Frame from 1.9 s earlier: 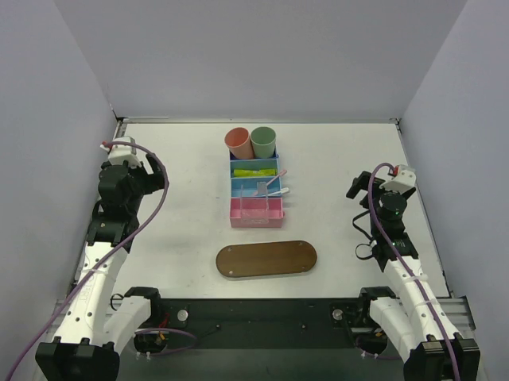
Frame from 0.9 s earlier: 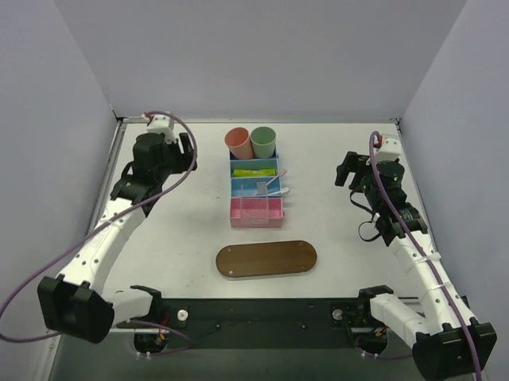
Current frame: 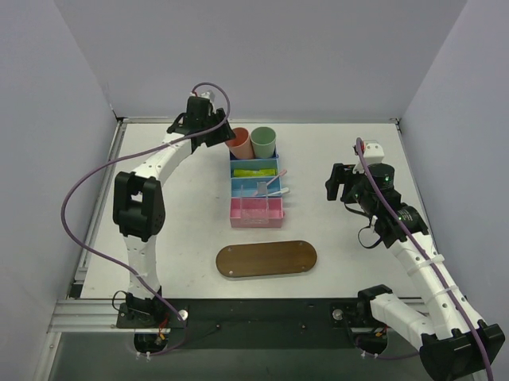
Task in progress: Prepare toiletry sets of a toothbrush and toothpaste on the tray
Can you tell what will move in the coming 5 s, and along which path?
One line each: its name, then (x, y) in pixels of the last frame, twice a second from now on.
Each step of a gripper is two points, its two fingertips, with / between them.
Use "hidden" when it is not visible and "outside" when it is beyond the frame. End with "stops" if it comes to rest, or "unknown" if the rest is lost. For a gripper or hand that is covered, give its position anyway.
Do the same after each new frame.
orange cup: (239, 143) (240, 143) (239, 143) (239, 142) (235, 135) (226, 124) (226, 138) (239, 161) (248, 174) stops
robot's left gripper: (224, 141)/(235, 137) (224, 142)/(230, 141) (225, 142)/(226, 142) (225, 139)/(226, 139) (221, 130)/(222, 130) (212, 116)/(212, 116) (210, 127)/(211, 127) (231, 159)/(232, 160) (238, 163)/(238, 163) (241, 165)/(242, 165) (241, 165)/(242, 165)
robot's right gripper: (327, 183)/(351, 182) (327, 184)/(350, 182) (327, 184)/(350, 182) (327, 184)/(350, 183) (326, 185)/(349, 183) (325, 184)/(348, 182) (307, 173)/(329, 167) (266, 172)/(285, 165) (260, 170)/(278, 163) (260, 167)/(273, 163) (259, 167)/(268, 164)

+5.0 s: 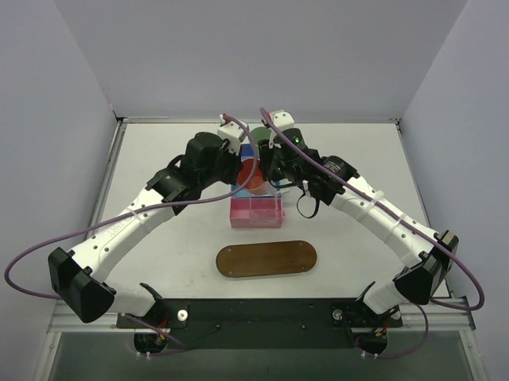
orange cup: (251, 175) (251, 176) (258, 173) (273, 171) (253, 216) (231, 247) (226, 248) stops
robot's left gripper: (241, 165)/(242, 165) (241, 164)/(242, 165) (223, 153)/(246, 165) (174, 140)/(199, 143) (172, 146)/(196, 147) stops
robot's right gripper: (259, 167)/(268, 164) (261, 168)/(265, 166) (268, 164)/(271, 163) (287, 162)/(290, 160) (261, 201)/(264, 198) (236, 233)/(238, 230) (228, 234)/(230, 232) (230, 234)/(233, 232) (232, 237)/(235, 234) stops

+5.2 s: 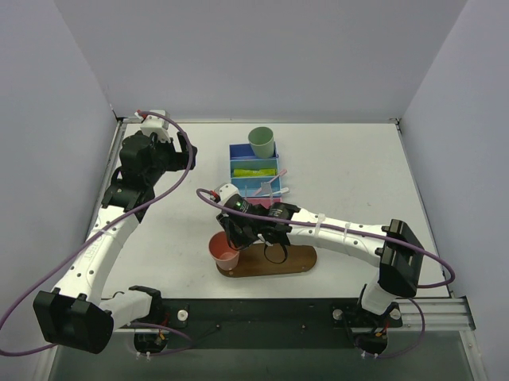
clear plastic toothbrush holder: (258, 203) (258, 203) hidden hidden (258, 203) (258, 203) (258, 203) (259, 201) (264, 205) (270, 213) (269, 208)
robot's left gripper: (171, 147)/(195, 148) (171, 147)/(195, 148) (169, 147)/(194, 149) (172, 148)/(197, 151) (181, 150)/(205, 154) (181, 150)/(206, 154) (181, 150)/(206, 154) (183, 150)/(207, 155) (204, 154)/(225, 163) (234, 160)/(244, 170) (243, 178)/(249, 177)
robot's right gripper: (231, 237)/(238, 232) (227, 240)/(242, 228) (231, 228)/(248, 216) (271, 193)/(289, 187) (268, 200)/(282, 195) (264, 199)/(274, 196) (268, 198)/(272, 197) (270, 195)/(273, 194) (280, 182)/(283, 181) (282, 198)/(283, 196) (281, 196)/(282, 193)

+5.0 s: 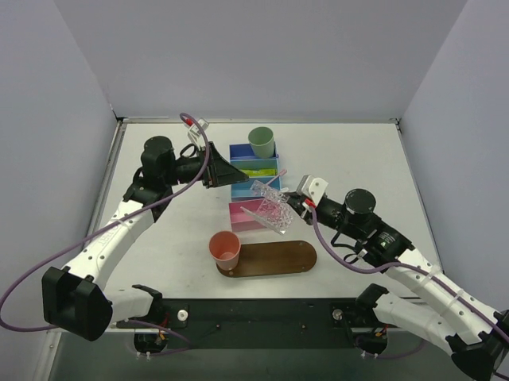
clear plastic toothbrush holder: (269, 208) (265, 213) (265, 212) (265, 211) (264, 211) (264, 210) (264, 205) (265, 179) (263, 177) (259, 187) (259, 189)
robot's left gripper: (243, 178)/(249, 177) (250, 189)/(254, 185) (253, 189)/(254, 186) (251, 193)/(253, 189) (253, 197)/(254, 194) (256, 198)/(257, 196) (257, 194)/(257, 194) (265, 170)/(265, 170) (262, 197)/(262, 197) (266, 207)/(266, 207) (266, 209)/(266, 209)
robot's right gripper: (280, 196)/(282, 193) (274, 202)/(276, 198) (276, 201)/(277, 197) (277, 200)/(278, 196) (277, 200)/(278, 196) (275, 200)/(277, 197) (275, 202)/(278, 197) (292, 204)/(303, 189) (303, 164)/(313, 160) (276, 195)/(282, 195) (273, 202)/(279, 201)

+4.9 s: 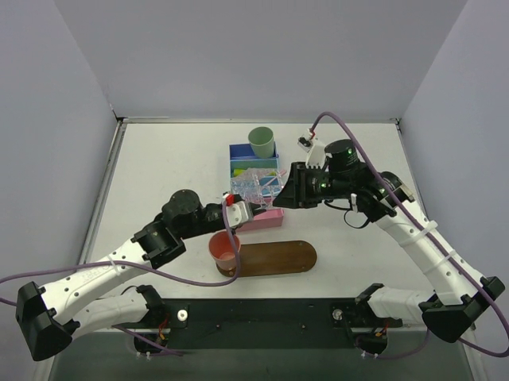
clear plastic toothbrush holder: (258, 188) (261, 190) (260, 191) (264, 191) (288, 197) (293, 219) (280, 240) (267, 249) stops
robot's left gripper: (266, 208)/(266, 208) (267, 210)/(267, 210) (268, 211)/(268, 211) (268, 211)/(269, 215) (263, 192)/(273, 218) (188, 153)/(211, 159) (183, 159)/(208, 165) (185, 160)/(210, 166) (186, 160)/(211, 167) stops
robot's right gripper: (274, 202)/(279, 202) (270, 197)/(278, 196) (267, 201)/(274, 199) (271, 199)/(274, 199) (298, 196)/(302, 196) (297, 227)/(302, 227) (278, 243)/(283, 243) (265, 252)/(270, 252) (264, 254)/(269, 253) stops

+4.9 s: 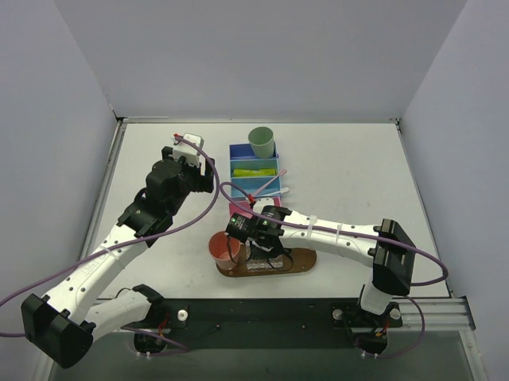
robot's left gripper: (188, 161)/(213, 168) (188, 161)/(214, 168) (189, 161)/(214, 168) (189, 161)/(214, 168) (188, 161)/(213, 168) (197, 159)/(220, 164) (227, 135)/(245, 133) (243, 139)/(257, 136) (242, 143)/(256, 140) (247, 143)/(254, 141) (250, 141)/(250, 141)
robot's right gripper: (262, 255)/(267, 255) (262, 256)/(267, 255) (260, 257)/(269, 256) (261, 256)/(270, 255) (263, 244)/(274, 244) (291, 203)/(302, 203) (301, 190)/(312, 189) (304, 201)/(314, 200) (305, 208)/(315, 207) (302, 214)/(311, 213) (301, 214)/(310, 213)

